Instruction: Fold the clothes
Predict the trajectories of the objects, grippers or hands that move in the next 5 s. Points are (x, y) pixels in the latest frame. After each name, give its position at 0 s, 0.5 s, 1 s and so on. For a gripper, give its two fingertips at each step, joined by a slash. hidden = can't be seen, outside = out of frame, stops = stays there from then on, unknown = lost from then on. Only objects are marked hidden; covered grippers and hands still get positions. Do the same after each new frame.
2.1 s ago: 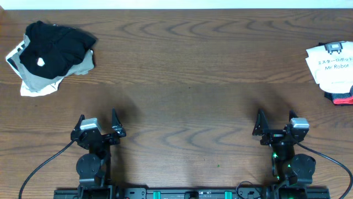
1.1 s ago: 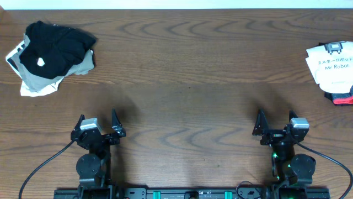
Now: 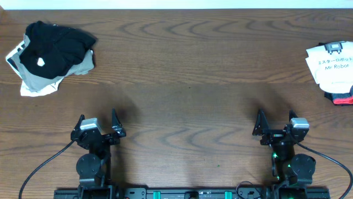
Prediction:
white printed T-shirt: (333, 66) (333, 66) (333, 66) (333, 66) (333, 66) (333, 66) (333, 66) (333, 66) (333, 66) (325, 65) (287, 59)
robot's right gripper: (261, 110)/(289, 111) (252, 111)/(272, 108) (254, 124)/(264, 107) (281, 84)/(306, 95) (317, 53)/(341, 75) (337, 74)/outside (330, 74)/(347, 88) (330, 79)/(340, 85) (335, 83)/(335, 83) (329, 47)/(329, 47) (238, 37)/(238, 37)

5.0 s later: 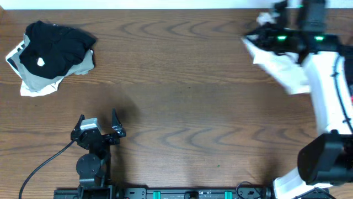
white printed T-shirt: (287, 59) (230, 78) (210, 84) (207, 85) (207, 85) (207, 85) (207, 85) (207, 84) (206, 84) (204, 84) (195, 82)
robot's right gripper: (238, 37)/(238, 37) (174, 63)/(174, 63) (154, 73)/(161, 71) (212, 68)/(237, 69) (249, 90)/(277, 99) (239, 102)/(259, 110) (241, 102)/(258, 110) (241, 107)/(258, 116) (249, 108)/(252, 110) (245, 102)/(245, 102) (214, 92)/(214, 92)

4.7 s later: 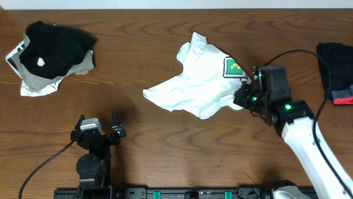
white printed T-shirt: (202, 83) (191, 81) (187, 84) (179, 88) (177, 90) (176, 94) stops
robot's left gripper: (85, 115)/(114, 110) (85, 115)/(114, 110) (85, 115)/(114, 110) (85, 115)/(114, 110) (85, 115)/(114, 110) (85, 115)/(114, 110) (85, 115)/(114, 110) (85, 115)/(114, 110) (90, 114)/(118, 110) (136, 119)/(151, 125) (143, 132)/(155, 128)
robot's right gripper: (236, 93)/(236, 93) (197, 94)/(197, 94) (172, 101)/(172, 101) (156, 112)/(156, 112) (151, 115)/(158, 114) (172, 116)/(182, 112) (178, 120)/(189, 117) (194, 100)/(220, 102) (202, 104)/(227, 107) stops

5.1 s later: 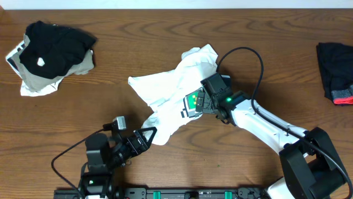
robot's left gripper: (144, 135)/(156, 129) (139, 134)/(158, 128) (141, 138)/(163, 135) (143, 133)/(165, 130) (142, 138)/(164, 134) stops

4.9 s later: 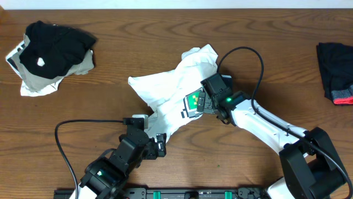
robot's left gripper: (140, 135)/(166, 136) (141, 135)/(166, 136) (141, 135)/(166, 136) (141, 135)/(166, 136) (141, 135)/(166, 136) (144, 137)/(169, 138) (143, 149)/(166, 142) (145, 146)/(168, 137) (141, 143)/(162, 132) (146, 141)/(167, 130) (156, 136)/(159, 134)

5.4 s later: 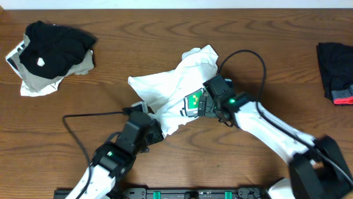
white printed T-shirt: (176, 92) (173, 87) (170, 85) (164, 88) (155, 94) (152, 98) (150, 102) (151, 102) (152, 103) stops
robot's left gripper: (158, 123)/(159, 123) (148, 112)/(149, 112) (139, 100)/(140, 100) (136, 93)/(137, 93) (128, 84)/(129, 83) (128, 79)/(129, 78) (129, 77)/(130, 77) (130, 78)/(131, 78) (132, 80)/(132, 80) (135, 81)/(136, 81) (138, 84)/(139, 84)
robot's right gripper: (201, 105)/(227, 109) (191, 118)/(218, 116) (178, 125)/(197, 124) (169, 138)/(187, 124) (151, 135)/(169, 120) (139, 150)/(158, 133) (134, 142)/(152, 127) (130, 143)/(145, 128) (125, 136)/(140, 123) (130, 129)/(140, 121) (141, 116)/(141, 116)

